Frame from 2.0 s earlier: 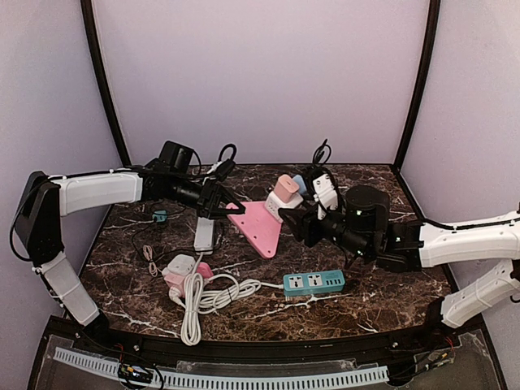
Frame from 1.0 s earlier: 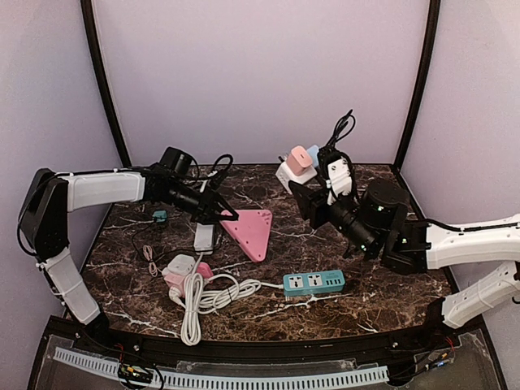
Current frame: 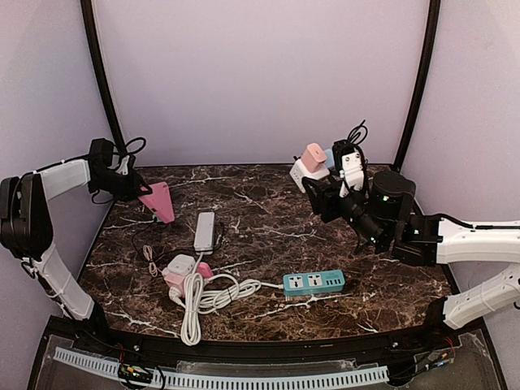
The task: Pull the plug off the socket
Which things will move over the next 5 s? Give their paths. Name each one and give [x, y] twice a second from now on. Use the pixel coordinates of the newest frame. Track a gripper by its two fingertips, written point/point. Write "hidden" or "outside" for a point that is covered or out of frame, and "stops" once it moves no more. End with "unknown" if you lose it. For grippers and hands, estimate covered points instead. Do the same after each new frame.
pink triangular power strip: [158, 201] [158, 207] [160, 212] [166, 210] stops
white cube socket: [308, 174] [308, 176] [308, 177] [298, 186] [283, 207] [271, 220] [255, 222] [245, 225] [242, 226] stops
pink plug: [314, 157] [313, 159] [312, 160] [302, 168] [285, 188] [269, 200] [252, 202] [240, 204] [236, 206] stops
light blue plug: [328, 159] [327, 163] [327, 163] [316, 171] [299, 189] [286, 203] [268, 206] [257, 209] [254, 211] stops
small teal charger: [158, 216] [153, 217] [150, 220] stops
robot's left gripper: [145, 194]/[151, 191] [144, 199]/[150, 195] [135, 205]/[150, 197] [121, 194]/[142, 186] [176, 174]/[193, 175] [222, 191]/[230, 201] [229, 196]/[239, 209] [230, 200]/[243, 214] [231, 203]/[242, 215] [232, 208]/[241, 217] [230, 208]/[241, 219]
robot's right gripper: [305, 179]/[325, 172] [304, 182]/[324, 175] [304, 182]/[324, 175] [297, 189]/[315, 181] [281, 217]/[297, 206] [269, 222]/[286, 213] [249, 225]/[267, 216] [239, 227]/[257, 217] [236, 229]/[254, 220] stops

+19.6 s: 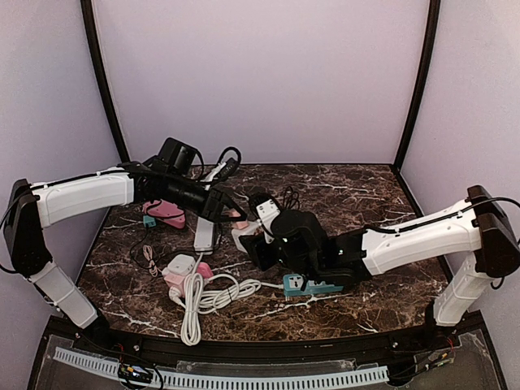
white cube socket: [247, 238] [246, 236] [245, 235] [245, 233] [255, 237] [268, 237] [274, 226] [276, 228] [277, 228] [280, 227] [282, 218]
pink plug: [236, 219] [235, 218] [234, 216] [233, 215] [226, 211] [214, 206] [191, 203] [185, 214] [188, 221] [191, 226] [191, 226]
robot's left gripper: [238, 215]/[243, 217] [234, 210]/[240, 212] [231, 208]/[238, 211] [232, 211]/[238, 213] [229, 209]/[235, 211] [219, 205]/[227, 207] [188, 203]/[197, 203] [181, 214]/[191, 215] [179, 218]/[192, 219] [176, 216]/[195, 218] [196, 183]/[210, 184]
robot's right gripper: [242, 238]/[260, 228] [240, 232]/[258, 224] [238, 232]/[256, 222] [242, 235]/[259, 223] [244, 238]/[261, 225] [260, 245]/[277, 233] [268, 227]/[287, 217] [270, 228]/[288, 219] [272, 227]/[291, 219] [275, 228]/[293, 220] [280, 218]/[297, 208]

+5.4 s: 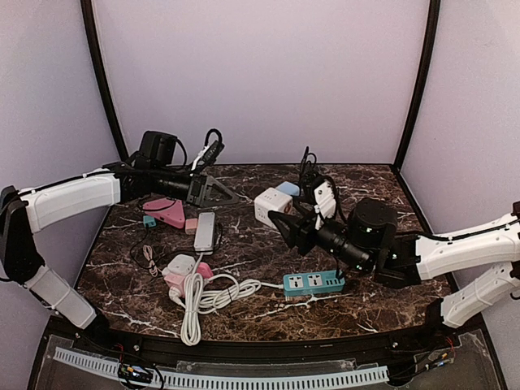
white cube socket: [273, 207] [263, 206] [253, 205] [249, 205] [243, 205] [237, 205] [234, 211] [233, 221] [234, 224] stops
light blue plug: [288, 192] [277, 189] [266, 187] [262, 186] [263, 197] [261, 206] [258, 214] [257, 226] [258, 231] [257, 234] hidden
robot's left gripper: [233, 200]/[237, 199] [243, 203]/[241, 197] [251, 213]/[246, 204] [251, 214]/[247, 205] [249, 212]/[246, 204] [240, 203]/[238, 198] [232, 204]/[233, 204] [237, 215]/[237, 216] [238, 217]/[239, 218] [238, 220]/[239, 221] [240, 222]/[241, 223]
robot's right gripper: [270, 213]/[287, 200] [252, 215]/[270, 199] [246, 215]/[264, 198] [244, 217]/[261, 199] [244, 226]/[270, 200] [255, 233]/[285, 205] [270, 236]/[293, 206] [252, 254]/[271, 219] [254, 246]/[268, 222] [256, 242]/[265, 226] [259, 243]/[267, 226]

